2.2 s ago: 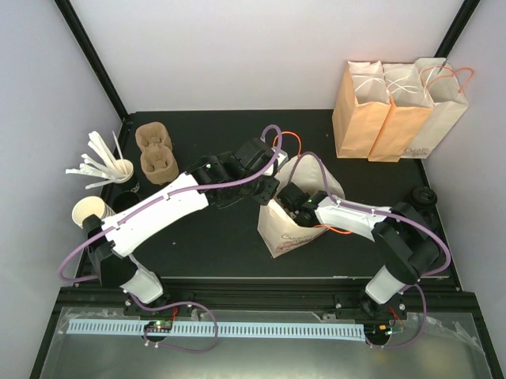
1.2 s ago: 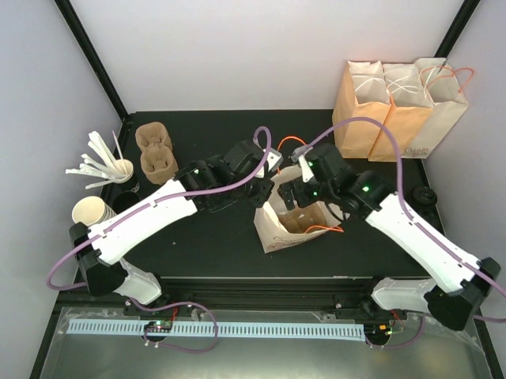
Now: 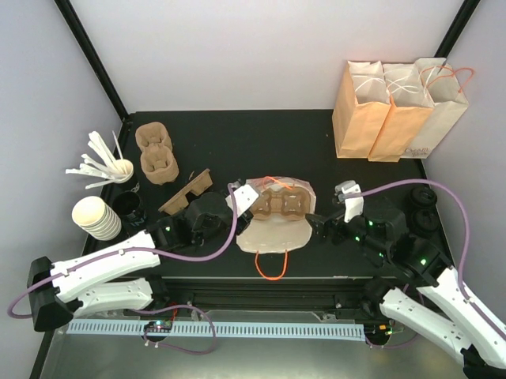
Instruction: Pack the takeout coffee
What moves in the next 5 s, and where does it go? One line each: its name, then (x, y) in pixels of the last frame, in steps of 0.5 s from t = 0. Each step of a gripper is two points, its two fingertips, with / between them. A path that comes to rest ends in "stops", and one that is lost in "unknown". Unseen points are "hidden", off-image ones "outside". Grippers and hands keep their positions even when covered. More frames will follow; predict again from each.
white paper bag with orange handles: (275, 215) (296, 158) (291, 144) (287, 136) stops
brown pulp cup carrier: (280, 204) (296, 174) hidden hidden hidden hidden hidden hidden hidden hidden hidden
left gripper: (244, 224)/(249, 220) (265, 162)/(269, 158) (265, 134)/(268, 130) (245, 134)/(247, 127) (192, 178)/(194, 163) (157, 208)/(162, 191) (139, 212)/(150, 200) (131, 208)/(148, 199) stops
right gripper: (307, 216)/(319, 237) (326, 196)/(334, 224) (326, 194)/(333, 222) (316, 196)/(324, 222) (287, 201)/(301, 222) (272, 212)/(290, 231) (272, 220)/(292, 240) (279, 226)/(300, 248) (281, 228)/(303, 251) stops

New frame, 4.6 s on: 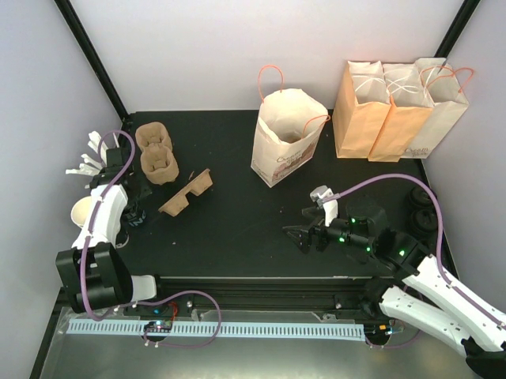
black printed cup: (129, 207) (129, 207) (129, 207) (129, 207) (130, 206) (133, 204) (134, 204) (134, 204) (135, 199) (137, 185) (141, 147)
left gripper: (127, 207)/(145, 200) (127, 207)/(145, 200) (125, 206)/(144, 198) (126, 205)/(144, 198) (127, 205)/(145, 198) (128, 204)/(146, 198) (129, 204)/(147, 198) (129, 203)/(148, 198) (129, 199)/(150, 194) (129, 189)/(151, 187) (129, 162)/(154, 161)

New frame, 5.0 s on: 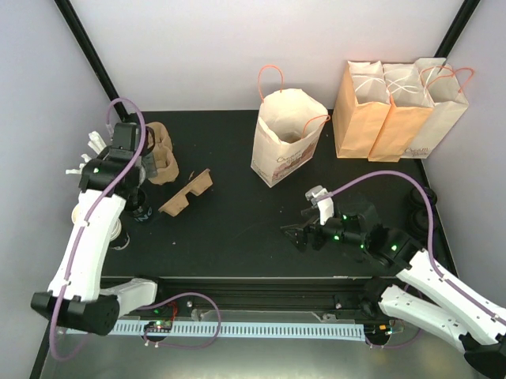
black printed cup: (141, 147) (226, 176) (292, 198) (306, 205) (308, 207) (303, 215) (301, 217) (301, 217) (300, 209) (279, 206) (244, 213)
left gripper: (129, 162)/(153, 161) (219, 177)/(228, 191) (290, 190)/(287, 216) (304, 197)/(299, 224) (305, 197)/(300, 225) (297, 202)/(290, 228) (283, 205)/(275, 232) (282, 210)/(273, 236) (272, 212)/(264, 236) (243, 207)/(236, 231) (218, 208)/(213, 232)
right gripper: (281, 227)/(301, 250) (311, 209)/(316, 231) (342, 191)/(334, 212) (377, 194)/(371, 209) (384, 194)/(380, 207) (384, 194)/(380, 206) (331, 200)/(332, 212) (313, 201)/(316, 216) (306, 195)/(311, 213) (289, 195)/(297, 215) (271, 202)/(281, 223)

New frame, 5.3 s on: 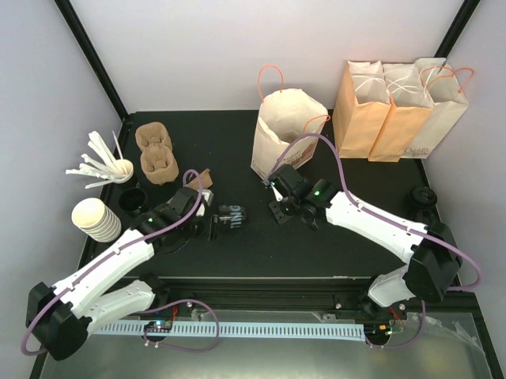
black printed cup: (230, 217) (218, 210) (216, 204) (218, 201) (223, 203) (228, 204) (229, 204) (224, 200) (220, 197) stops
left gripper: (217, 213)/(213, 238) (215, 205)/(213, 231) (203, 197)/(206, 221) (212, 187)/(213, 212) (215, 189)/(216, 213) (218, 191)/(219, 214) (221, 191)/(221, 214) (223, 187)/(224, 211) (224, 183)/(225, 209) (214, 184)/(214, 210) (186, 189)/(182, 214)
right gripper: (270, 203)/(279, 223) (257, 205)/(265, 227) (250, 205)/(258, 224) (252, 211)/(262, 227) (258, 210)/(269, 227) (265, 208)/(275, 227) (269, 207)/(280, 226) (269, 207)/(281, 226) (269, 207)/(281, 227) (258, 214)/(271, 231) (223, 210)/(239, 226)

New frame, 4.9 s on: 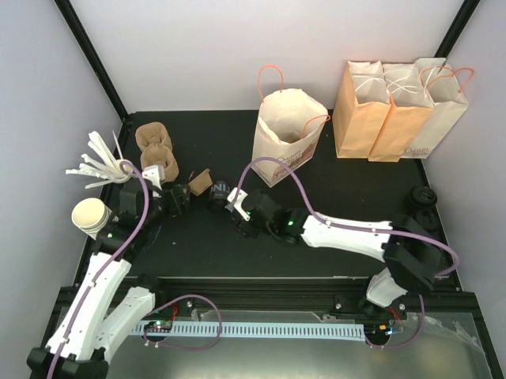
black printed cup: (220, 197) (220, 197) (221, 195) (224, 193) (257, 206) (272, 222) (275, 225) stops
left gripper: (187, 188)/(183, 212) (177, 196)/(174, 221) (175, 198)/(172, 223) (179, 199)/(173, 224) (188, 203)/(181, 226) (195, 204)/(189, 226) (199, 201)/(193, 222) (202, 197)/(196, 218) (204, 201)/(199, 221) stops
right gripper: (225, 212)/(240, 231) (210, 202)/(232, 196) (211, 198)/(233, 193) (214, 195)/(236, 187) (255, 195)/(269, 214) (269, 208)/(285, 220) (286, 195)/(296, 210) (333, 169)/(337, 190) (389, 172)/(399, 189) (415, 175)/(420, 192) (414, 174)/(418, 190)

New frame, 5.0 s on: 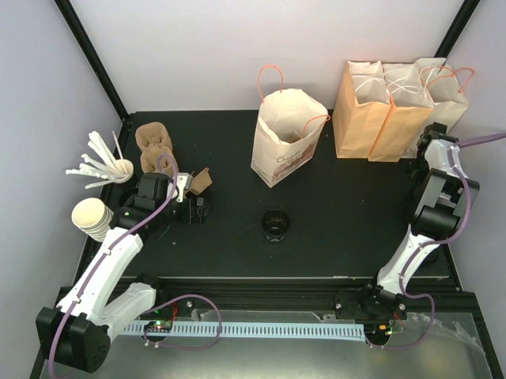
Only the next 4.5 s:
black cup lid: (423, 197) (423, 197) (423, 197) (423, 197) (423, 197) (423, 197) (423, 197) (423, 195) (423, 191) (387, 176)
right gripper: (414, 174)/(418, 190) (414, 175)/(419, 192) (418, 177)/(422, 194) (421, 179)/(426, 196) (422, 181)/(426, 198) (421, 183)/(426, 199) (420, 185)/(425, 199) (420, 184)/(425, 196) (420, 180)/(425, 191) (379, 168)/(385, 178)

